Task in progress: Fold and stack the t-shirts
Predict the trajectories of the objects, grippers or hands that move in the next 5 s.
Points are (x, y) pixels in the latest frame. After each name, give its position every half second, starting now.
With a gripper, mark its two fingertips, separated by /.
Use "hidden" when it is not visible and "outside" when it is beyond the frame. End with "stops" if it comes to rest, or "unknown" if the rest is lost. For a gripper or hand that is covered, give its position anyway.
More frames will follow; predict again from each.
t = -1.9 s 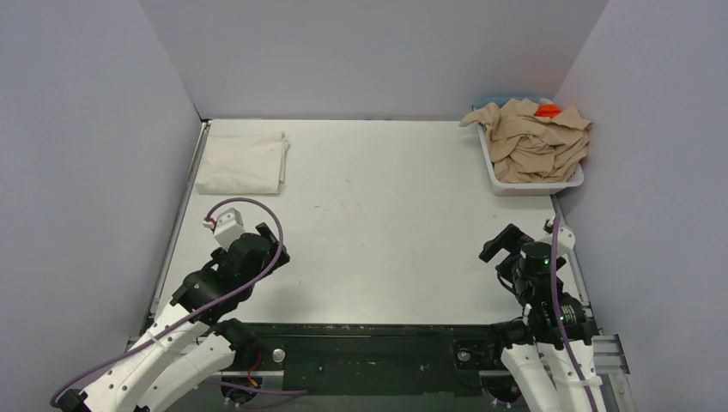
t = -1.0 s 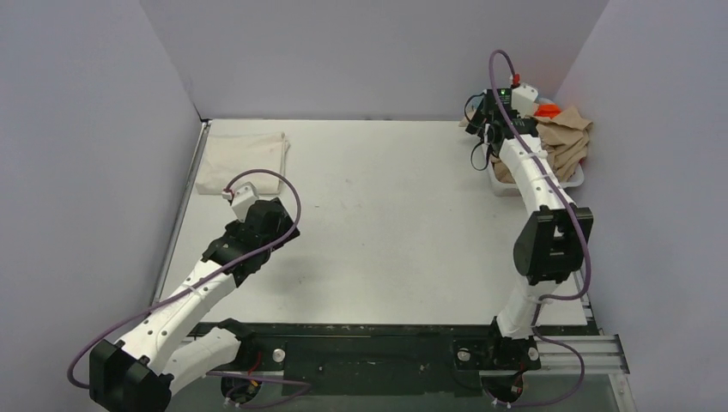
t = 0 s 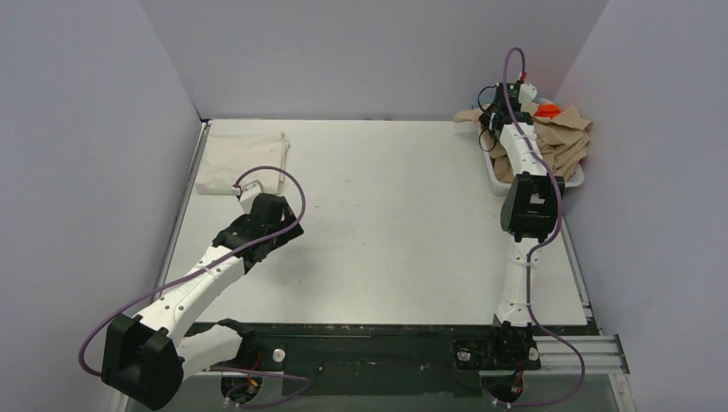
tan t-shirt: (535, 141) (539, 138) (542, 123) (538, 145) (536, 159) (535, 162) (534, 162) (532, 163) (532, 163) (549, 152) (558, 100)
white laundry basket: (529, 148) (527, 150) (518, 154) stops
blue t-shirt: (507, 114) (500, 117) (495, 125) (484, 144) (474, 152) (473, 151) (477, 150) stops
orange t-shirt: (544, 127) hidden hidden hidden hidden hidden (523, 142) (523, 142) (523, 142) (523, 147) (527, 152)
robot's right gripper: (486, 112)/(487, 112) (504, 100)/(505, 101) (560, 53)/(561, 54) (555, 73)/(556, 74) (521, 140)/(522, 140) (522, 141)/(523, 142) (519, 124)/(536, 137) (539, 148)/(559, 162) (539, 163)/(539, 163) (582, 118)/(582, 118) (642, 7)/(642, 7)

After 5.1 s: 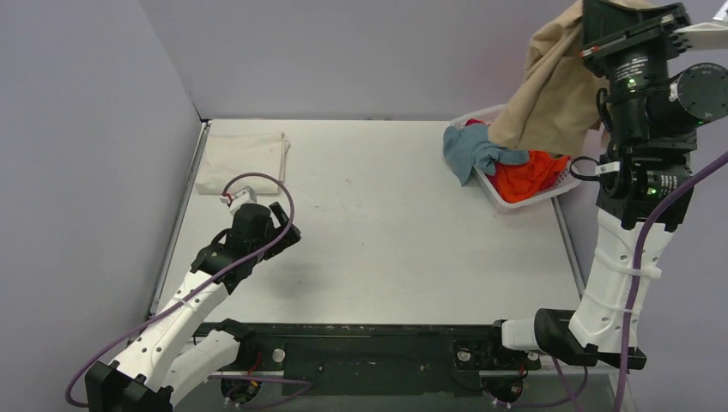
tan t-shirt: (560, 82) (366, 164) (364, 241) (364, 241) (364, 241) (364, 242) (363, 244) (364, 237) (360, 194) (356, 199) (346, 254)
robot's left gripper: (270, 246)/(297, 231) (246, 258)/(274, 236) (247, 276)/(275, 255) (282, 296)/(310, 281) (309, 287)/(314, 283) (300, 280)/(300, 280) (293, 289)/(308, 280) (309, 276)/(309, 276) (252, 188)/(252, 188) (82, 171)/(82, 171) (112, 165)/(112, 165)
robot's right gripper: outside (403, 108)/(403, 108) (450, 206)/(481, 216) (388, 277)/(417, 274) (355, 211)/(385, 206) (318, 195)/(342, 181) (338, 189)/(338, 189) (343, 185)/(344, 184) (437, 107)/(437, 107) (596, 132)/(597, 132) (557, 175)/(558, 175)

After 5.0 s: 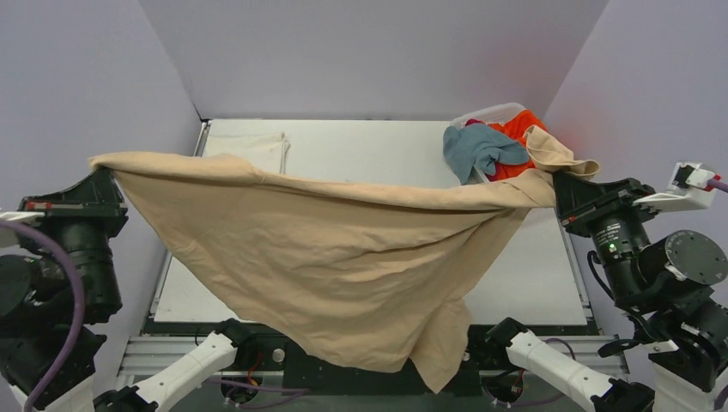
tan t-shirt: (347, 256) (336, 221) (355, 239) (357, 242) (358, 242) (359, 241) (346, 241) (340, 239) (339, 239) (341, 239) (353, 237)
robot's left gripper: (106, 165)/(106, 165) (76, 197)/(76, 197) (146, 142)/(146, 142) (236, 136)/(262, 124) (285, 225)/(314, 216) (288, 266)/(315, 255) (277, 214)/(303, 203) (266, 201)/(294, 189) (249, 300)/(278, 283) (270, 310)/(275, 306) (267, 274)/(267, 274)
robot's right gripper: (561, 172)/(562, 173) (546, 194)/(547, 194) (535, 176)/(536, 177) (464, 189)/(493, 205) (434, 209)/(464, 219) (411, 234)/(439, 241) (361, 279)/(389, 279) (386, 251)/(416, 250) (429, 279)/(458, 281) (430, 277)/(442, 278) (441, 257)/(441, 257)

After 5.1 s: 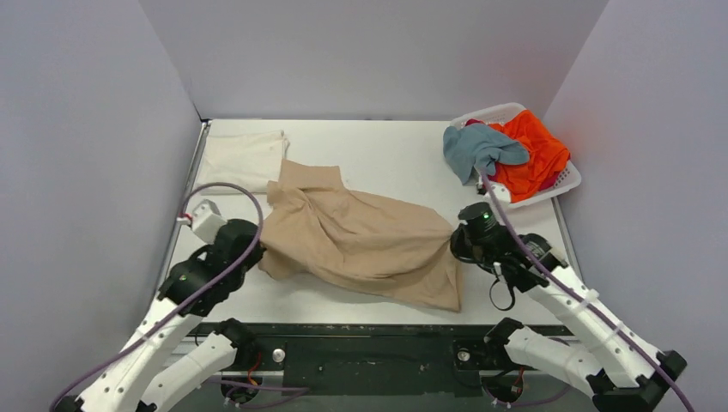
tan t-shirt: (357, 237) (347, 222) (347, 220) (338, 112) (354, 171) (363, 212) (366, 224) (366, 224) (377, 229) stops
robot's left gripper: (255, 242)/(255, 242) (159, 187)/(159, 187) (181, 132)/(181, 132) (182, 27)/(182, 27) (225, 170)/(225, 170) (254, 275)/(268, 262) (237, 275)/(259, 251) (270, 255)/(293, 236) (261, 269)/(284, 250) (254, 273)/(277, 252) (294, 231)/(319, 216)
robot's right gripper: (452, 237)/(452, 237) (520, 187)/(520, 187) (509, 163)/(509, 163) (496, 71)/(496, 71) (462, 173)/(462, 173) (468, 228)/(485, 237) (465, 256)/(491, 268) (412, 266)/(437, 273) (467, 267)/(488, 286) (479, 258)/(502, 277) (433, 237)/(459, 246)

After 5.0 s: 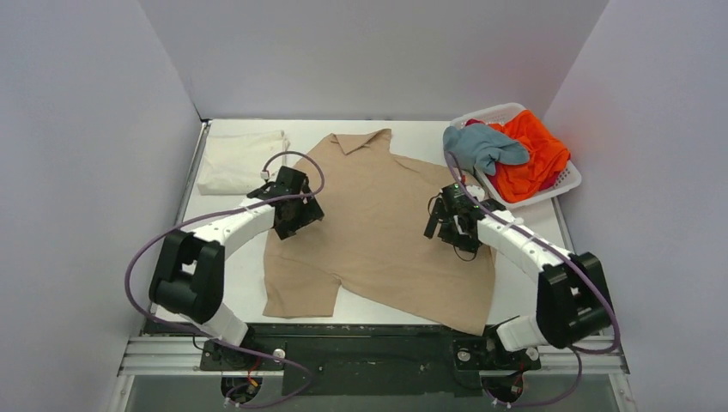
tan t-shirt: (378, 229) (371, 236) (362, 247) (360, 247) (354, 247) stops
robot's left gripper: (294, 233)/(319, 218) (265, 278)/(289, 259) (252, 279)/(277, 257) (288, 231)/(312, 216) (272, 234)/(294, 216) (267, 235)/(290, 218) (294, 188)/(318, 173) (292, 198)/(314, 184) (289, 197)/(310, 182) (294, 180)/(316, 165) (296, 171)/(317, 157)
robot's right gripper: (431, 236)/(456, 245) (398, 230)/(423, 234) (380, 222)/(405, 223) (440, 220)/(466, 225) (492, 226)/(517, 234) (476, 213)/(503, 220) (416, 182)/(437, 186) (443, 192)/(464, 199) (454, 192)/(476, 199) (415, 197)/(439, 199) (401, 231)/(423, 232)

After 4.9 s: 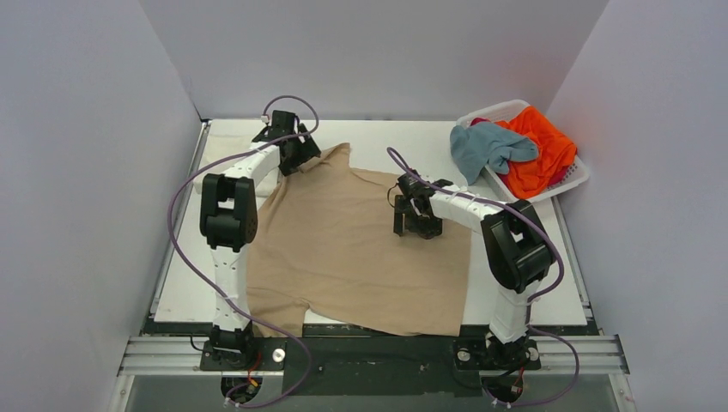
tan t-shirt: (350, 247) (350, 247) (350, 243) (350, 243) (351, 239) (358, 229) (366, 218) stops
robot's left gripper: (297, 169)/(318, 154) (303, 163)/(323, 148) (305, 118)/(318, 100) (280, 109)/(305, 94) (286, 215)/(313, 206) (295, 202)/(320, 191) (303, 183)/(326, 171) (289, 228)/(318, 214) (270, 326)/(296, 313) (287, 326)/(303, 319) (299, 324)/(299, 324)
robot's right gripper: (401, 232)/(423, 232) (400, 231)/(423, 232) (401, 231)/(423, 231) (409, 218)/(432, 221) (429, 229)/(452, 236) (433, 189)/(454, 196) (438, 167)/(458, 174) (428, 197)/(453, 202) (455, 245)/(479, 256) (462, 253)/(486, 265) (466, 256)/(489, 270)

